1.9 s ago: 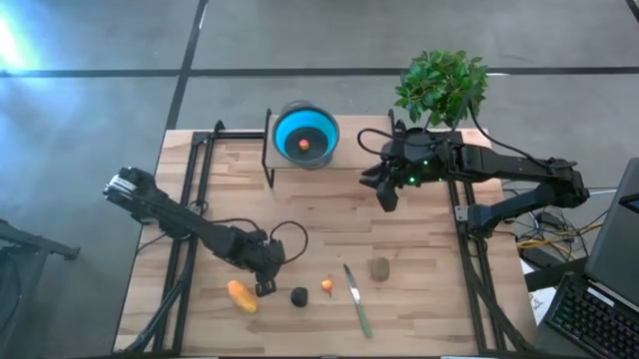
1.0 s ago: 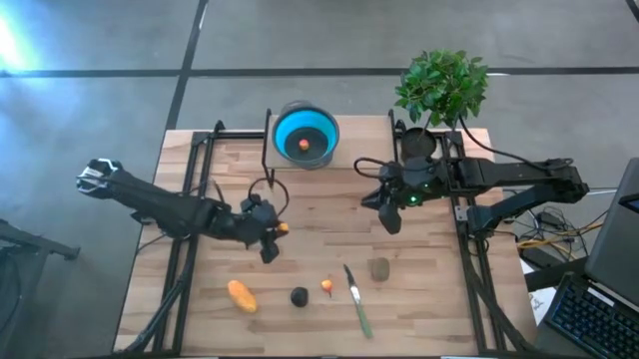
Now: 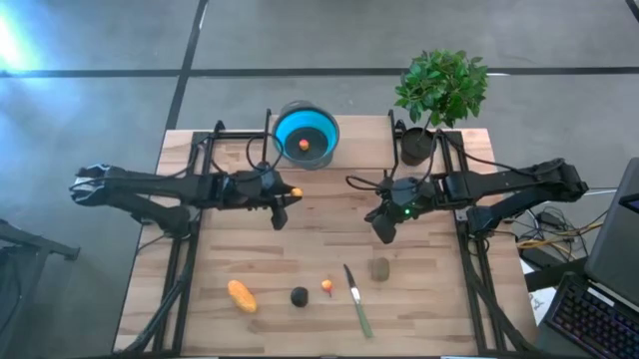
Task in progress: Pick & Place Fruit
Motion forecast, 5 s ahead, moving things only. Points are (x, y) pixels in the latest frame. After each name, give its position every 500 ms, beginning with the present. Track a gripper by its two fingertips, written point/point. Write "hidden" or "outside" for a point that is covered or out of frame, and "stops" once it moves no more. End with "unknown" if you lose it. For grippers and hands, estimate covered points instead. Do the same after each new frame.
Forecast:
small red-yellow pear: (296, 192) (300, 178) (292, 140) (293, 128) (297, 133) hidden hidden (292, 147) stops
robot's left gripper: (298, 190)/(301, 196) (303, 174)/(305, 181) (293, 136)/(296, 141) (293, 126)/(297, 130) (297, 131)/(302, 135) (294, 131)/(301, 138) (296, 121)/(304, 129) (289, 124)/(297, 133) (287, 143)/(293, 155) (293, 191)/(294, 205) (289, 225)/(289, 239)
robot's right gripper: (365, 220)/(366, 218) (364, 221)/(366, 218) (364, 221)/(366, 218) (364, 220)/(365, 218) (364, 221)/(366, 217) (364, 222)/(366, 217) (364, 220)/(366, 218) (365, 224)/(366, 223) (366, 229)/(367, 227) (371, 246)/(371, 246) (378, 262)/(378, 262)

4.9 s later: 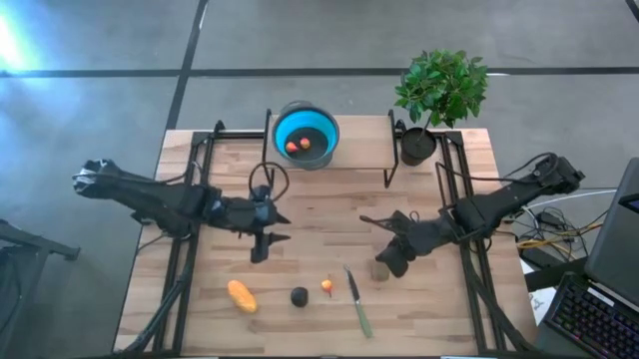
robot's right gripper: (376, 259)/(376, 259) (373, 274)/(373, 274) (381, 274)/(381, 274) (392, 278)/(393, 277) (388, 280)/(400, 272) (376, 284)/(394, 275) (372, 278)/(393, 269) (370, 273)/(387, 266) (373, 273)/(384, 268) (356, 271)/(366, 264) (336, 254)/(344, 246)

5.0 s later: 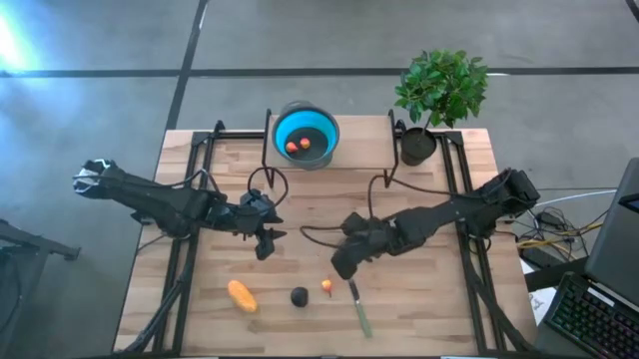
brown kiwi: hidden (329, 225) (316, 188) (310, 150) (310, 135) (310, 133) (310, 134) (310, 139) stops
robot's left gripper: (282, 221)/(286, 232) (279, 217)/(283, 228) (275, 217)/(280, 227) (275, 217)/(280, 228) (274, 217)/(280, 228) (274, 217)/(279, 228) (274, 217)/(279, 228) (274, 217)/(279, 228) (274, 224)/(277, 235) (271, 247)/(269, 260) (259, 270)/(256, 284)
robot's right gripper: (336, 254)/(344, 246) (323, 233)/(331, 223) (308, 197)/(316, 186) (303, 157)/(311, 147) (304, 141)/(312, 132) (305, 142)/(313, 133) (306, 141)/(315, 132) (305, 144)/(318, 131) (316, 142)/(330, 126) (343, 142)/(355, 127) (361, 147)/(371, 136)

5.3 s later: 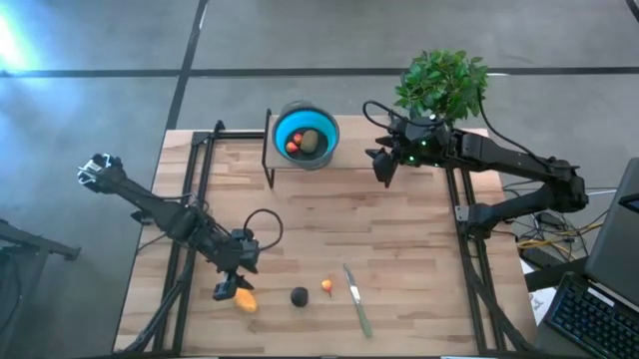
orange-yellow mango: (242, 296) (242, 296) (242, 296) (242, 296) (242, 296) hidden hidden hidden hidden hidden (284, 212)
robot's left gripper: (256, 274)/(253, 288) (245, 278)/(241, 299) (247, 284)/(240, 306) (248, 289)/(238, 312) (248, 287)/(236, 308) (247, 284)/(235, 304) (243, 285)/(231, 305) (244, 288)/(234, 304) (238, 293)/(231, 307) (252, 275)/(248, 290) (275, 228)/(276, 242)

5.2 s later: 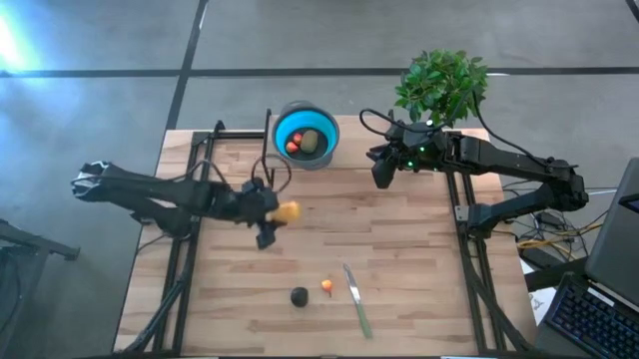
orange-yellow mango: (284, 212) (287, 169) (290, 129) (293, 119) (297, 119) (297, 123) (298, 126) (297, 128) (295, 131) stops
robot's left gripper: (283, 208)/(286, 222) (287, 167)/(294, 180) (286, 129)/(296, 138) (290, 121)/(301, 127) (287, 124)/(299, 130) (284, 128)/(297, 136) (286, 132)/(298, 140) (284, 131)/(298, 140) (284, 127)/(300, 138) (289, 131)/(304, 146) (295, 168)/(305, 189)
robot's right gripper: (367, 154)/(370, 152) (368, 154)/(369, 152) (367, 155)/(370, 151) (366, 156)/(371, 150) (366, 156)/(371, 150) (367, 155)/(370, 150) (368, 154)/(369, 152) (367, 154)/(370, 152) (366, 157)/(370, 151) (361, 177)/(365, 169) (360, 209)/(361, 201)

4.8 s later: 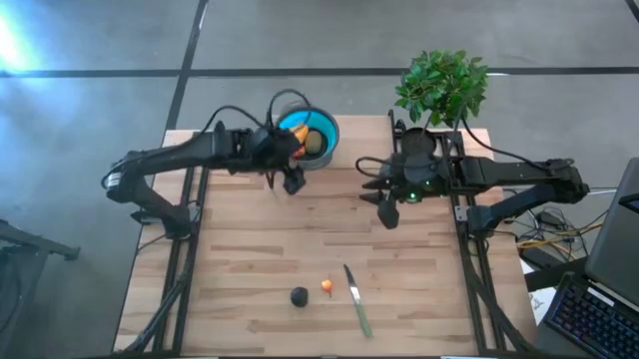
robot's left gripper: (292, 150)/(304, 168) (296, 197)/(303, 219) (290, 233)/(296, 255) (287, 254)/(293, 277) (284, 263)/(289, 285) stops
robot's right gripper: (360, 196)/(363, 187) (355, 235)/(356, 227) (348, 262)/(347, 258) (341, 281)/(340, 274) (335, 295)/(333, 279) (331, 293)/(332, 274) (327, 297)/(329, 280) (324, 296)/(327, 278) (329, 293)/(333, 276) (329, 289)/(332, 277) (329, 284)/(331, 279)

